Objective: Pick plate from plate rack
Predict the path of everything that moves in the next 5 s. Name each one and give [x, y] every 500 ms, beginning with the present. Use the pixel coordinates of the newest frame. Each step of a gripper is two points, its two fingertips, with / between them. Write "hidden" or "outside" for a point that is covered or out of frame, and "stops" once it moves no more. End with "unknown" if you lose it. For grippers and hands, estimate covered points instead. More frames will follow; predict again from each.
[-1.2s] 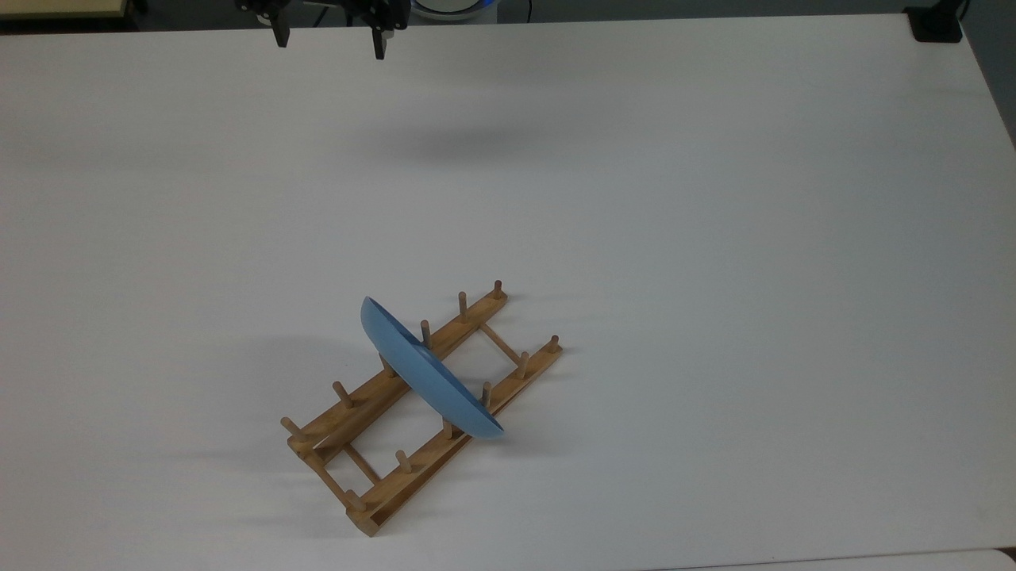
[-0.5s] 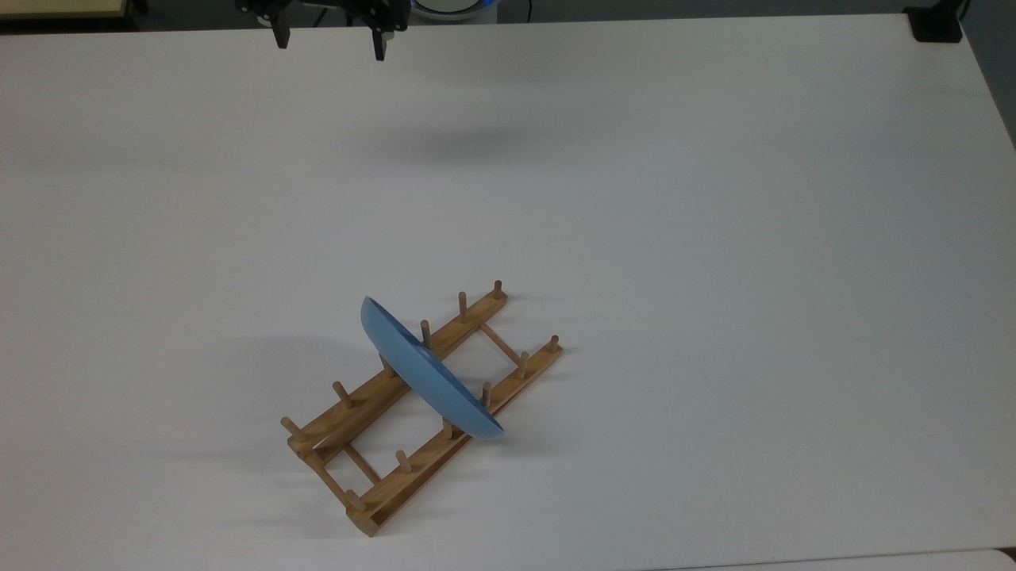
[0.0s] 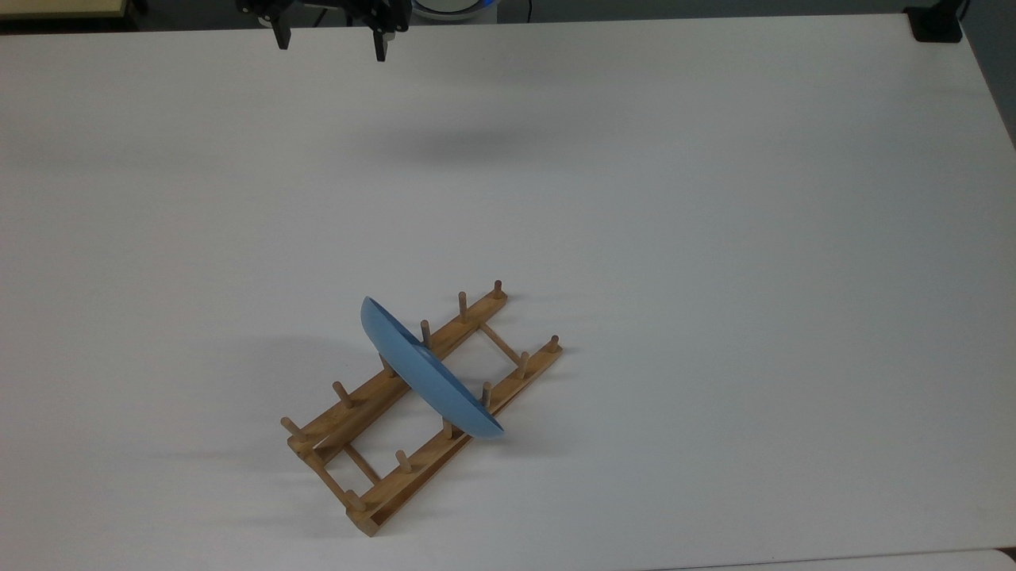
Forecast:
blue plate: [432, 368] [432, 368] [432, 368] [432, 368] [432, 368] [433, 368] [431, 365] [417, 356] [425, 342] [470, 284] [511, 171]
gripper: [291, 48]/[379, 59] [301, 80]/[389, 89] [331, 162]/[423, 167] [334, 247]/[411, 256] [343, 311]/[390, 319] [352, 317]/[375, 321] [352, 318]/[359, 319] [315, 293]/[323, 295] [332, 286]/[340, 288] [378, 258]/[385, 259] [428, 168]/[434, 166]

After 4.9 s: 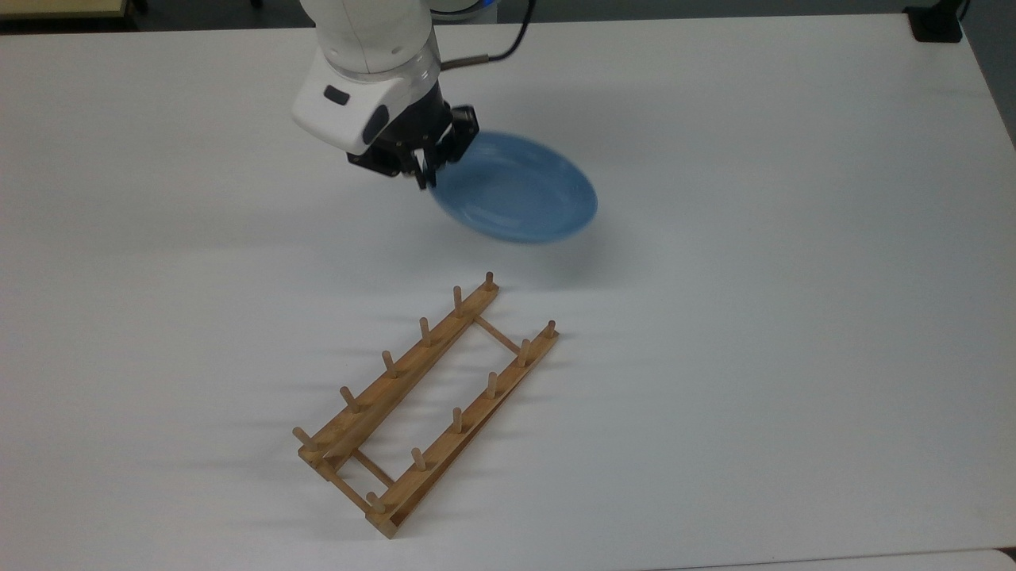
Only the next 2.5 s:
blue plate: [513, 187] [505, 128] [481, 154] stops
gripper: [425, 187]/[431, 186] [431, 161]/[436, 158] [423, 193]/[426, 190] [404, 214]/[428, 198] [362, 152]/[440, 133] [370, 76]/[458, 78]

